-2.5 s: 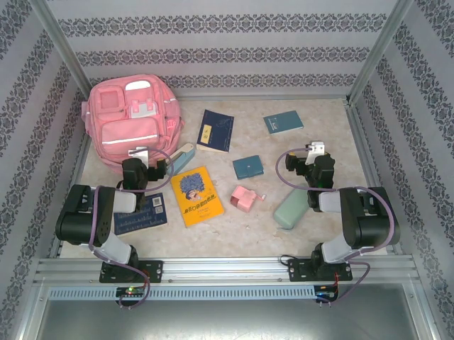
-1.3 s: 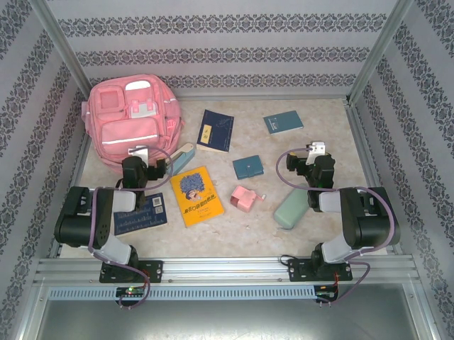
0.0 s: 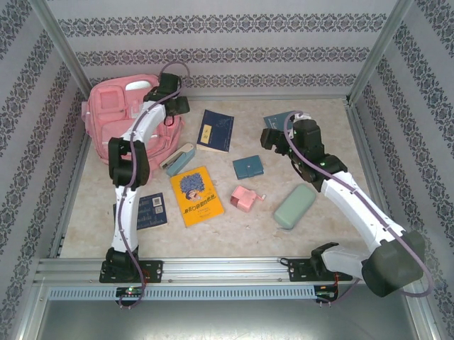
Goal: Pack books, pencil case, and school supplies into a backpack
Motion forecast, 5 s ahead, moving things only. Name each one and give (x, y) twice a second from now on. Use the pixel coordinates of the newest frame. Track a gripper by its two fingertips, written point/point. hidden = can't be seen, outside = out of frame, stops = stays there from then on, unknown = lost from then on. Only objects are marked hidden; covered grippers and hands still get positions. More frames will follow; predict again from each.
pink backpack: (133, 123) (133, 124) (135, 125) (138, 125) (138, 125) (138, 125) (155, 126) (176, 128) stops
yellow book: (197, 196) (197, 196) (198, 197) (199, 199) (199, 199) (199, 199) (205, 205) (212, 213) (215, 216) stops
blue and white stapler: (178, 159) (178, 159) (179, 161) (180, 164) (180, 164) (180, 164) (187, 171) (195, 180) (198, 183) stops
navy book with yellow label: (216, 131) (216, 131) (216, 131) (216, 131) (216, 131) (216, 131) (229, 134) (245, 137) (251, 139) (254, 139) (255, 140)
robot's left gripper: (173, 109)/(186, 106) (175, 115)/(180, 114) (200, 126)/(200, 126) (220, 139)/(226, 141) (185, 124)/(197, 125) (179, 129)/(191, 131) (185, 133)/(185, 133) (211, 143)/(212, 143) (224, 157)/(224, 157) (205, 157)/(208, 159) (183, 158)/(194, 160)
robot's right gripper: (267, 131)/(292, 136) (261, 135)/(287, 138) (257, 138)/(283, 140) (255, 140)/(280, 143) (251, 141)/(276, 142) (248, 141)/(274, 143) (246, 141)/(271, 142) (246, 142)/(271, 143) (246, 143)/(272, 145) (236, 144)/(261, 145) (220, 132)/(239, 134)

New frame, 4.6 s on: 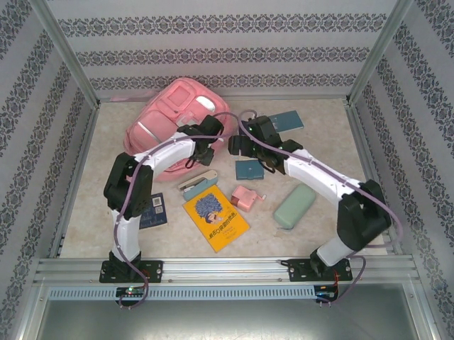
robot's left gripper: (199, 155)/(208, 159) (180, 161)/(192, 163) (175, 181)/(184, 182) (157, 172)/(166, 172) (155, 169)/(164, 169) (192, 167)/(201, 167) (193, 170)/(201, 170) (193, 168)/(198, 168) (195, 168)/(200, 168) (198, 167)/(198, 167) (195, 168)/(195, 168)
robot's right gripper: (233, 142)/(258, 143) (220, 130)/(237, 133) (222, 135)/(230, 137) (219, 140)/(222, 141) (209, 145)/(217, 148) (207, 143)/(214, 147) (207, 144)/(214, 148) (207, 144)/(214, 148) (206, 144)/(213, 148) (207, 145)/(212, 148) (210, 147)/(211, 147)

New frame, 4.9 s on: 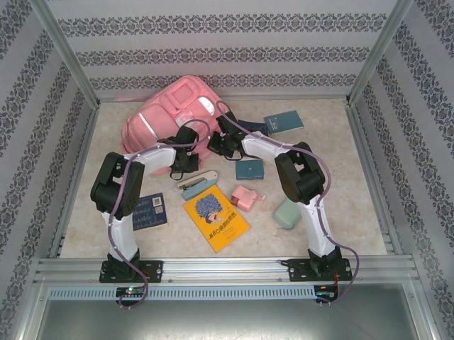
pink backpack: (175, 125) (175, 125) (175, 125) (175, 125) (174, 125) (176, 124) (186, 126) (194, 127) (194, 127) (197, 126) (200, 126)
robot's left gripper: (194, 168)/(194, 168) (199, 164)/(203, 163) (198, 167)/(203, 166) (199, 166)/(200, 166) (174, 165)/(175, 165) (161, 165)/(162, 165) (198, 164)/(198, 164) (205, 166)/(206, 166) (198, 167)/(198, 167) (162, 163)/(162, 163) (184, 165)/(184, 165)
robot's right gripper: (210, 147)/(211, 147) (210, 147)/(210, 147) (210, 147)/(210, 147) (210, 147)/(210, 147) (211, 146)/(212, 147) (210, 136)/(215, 139) (220, 136)/(228, 142) (213, 149)/(221, 156) (215, 151)/(215, 151) (219, 143)/(219, 143) (232, 114)/(232, 115)

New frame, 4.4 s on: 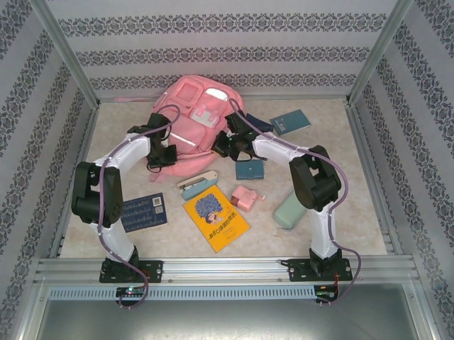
robot's left gripper: (173, 163)/(173, 163) (171, 163)/(171, 163) (211, 164)/(211, 164) (215, 165)/(215, 165) (214, 164)/(214, 164) (179, 161)/(180, 161) (170, 158)/(170, 158) (206, 168)/(206, 168) (221, 170)/(222, 170) (220, 169)/(220, 169) (184, 164)/(184, 164)
robot's right gripper: (215, 148)/(215, 148) (229, 116)/(229, 116) (239, 130)/(246, 135) (222, 152)/(229, 159) (223, 156)/(223, 157) (226, 152)/(227, 152) (218, 142)/(218, 142) (241, 114)/(250, 119) (235, 146)/(245, 152) (231, 159)/(231, 159) (240, 154)/(240, 154)

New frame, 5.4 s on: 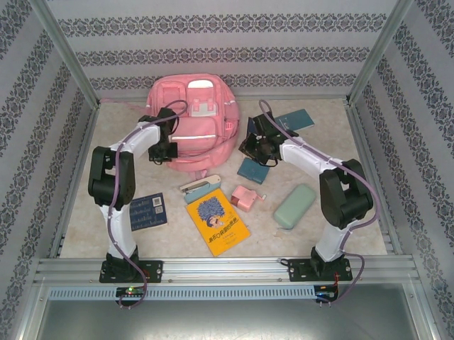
pink backpack: (193, 122) (206, 125) (206, 125) (206, 125) (209, 124) (211, 123) (189, 123) (183, 124) stops
yellow book: (218, 222) (218, 222) (218, 222) (218, 222) (218, 222) (218, 222) (218, 222) (218, 222) (218, 222) (220, 213) (224, 205)
blue and white stapler: (201, 188) (201, 188) (201, 188) (201, 188) (201, 188) (201, 188) (201, 188) (201, 188) (201, 188) (200, 182) (199, 177)
navy book with yellow label: (262, 137) (274, 135) stops
teal notebook: (294, 122) (302, 118) stops
small teal pocketbook with clasp: (253, 171) (262, 174) stops
pink pencil sharpener: (245, 198) (245, 198) (245, 198) (245, 198) (245, 198) (245, 198) (245, 198) (245, 198) (245, 198) (249, 196) (258, 193)
robot's left gripper: (170, 161)/(171, 161) (218, 166)/(218, 166) (221, 169)/(221, 169) (198, 167)/(198, 167) (174, 152)/(174, 152) (175, 144)/(175, 144) (158, 154)/(158, 154) (158, 159)/(172, 154) (156, 154)/(179, 145) (151, 157)/(175, 147) (166, 168)/(190, 160)
robot's right gripper: (242, 149)/(247, 153) (228, 151)/(237, 158) (231, 158)/(234, 162) (232, 159)/(232, 160) (235, 160)/(236, 160) (237, 158)/(238, 158) (226, 147)/(227, 147) (234, 131)/(244, 135) (227, 172)/(231, 172) (214, 203)/(216, 202) (227, 174)/(229, 174)

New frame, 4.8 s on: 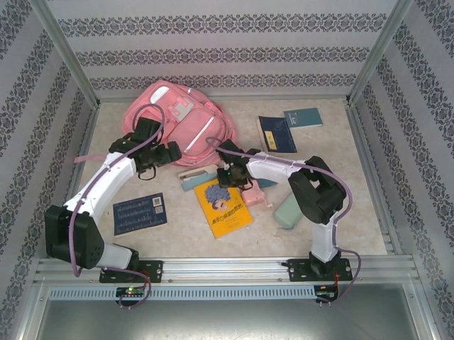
yellow book: (223, 205) (225, 204) (228, 203) (231, 201) (230, 201) (229, 201) (228, 200) (228, 196) (227, 192) (227, 189) (226, 175)
small teal pocketbook with clasp: (263, 174) (267, 172) (270, 169) (274, 166) hidden hidden hidden hidden hidden hidden (277, 168)
pink pencil sharpener: (253, 193) (266, 193) (278, 193) (289, 193) stops
mint green pencil case: (294, 207) (301, 212) (307, 216) (313, 221) stops
robot's left gripper: (155, 164)/(179, 155) (187, 189)/(205, 182) (211, 204)/(225, 198) (214, 209)/(226, 203) (212, 210)/(223, 205) (211, 208)/(222, 204) (210, 208)/(221, 203) (211, 207)/(219, 203) (214, 202)/(218, 199) (223, 191)/(226, 190) (223, 176)/(225, 175)
robot's right gripper: (223, 183)/(225, 183) (231, 165)/(240, 165) (251, 177)/(263, 179) (235, 187)/(246, 189) (245, 192)/(255, 192) (240, 197)/(248, 197) (240, 197)/(248, 197) (236, 197)/(243, 199) (237, 197)/(243, 199) (233, 195)/(241, 198) (241, 167)/(251, 174)

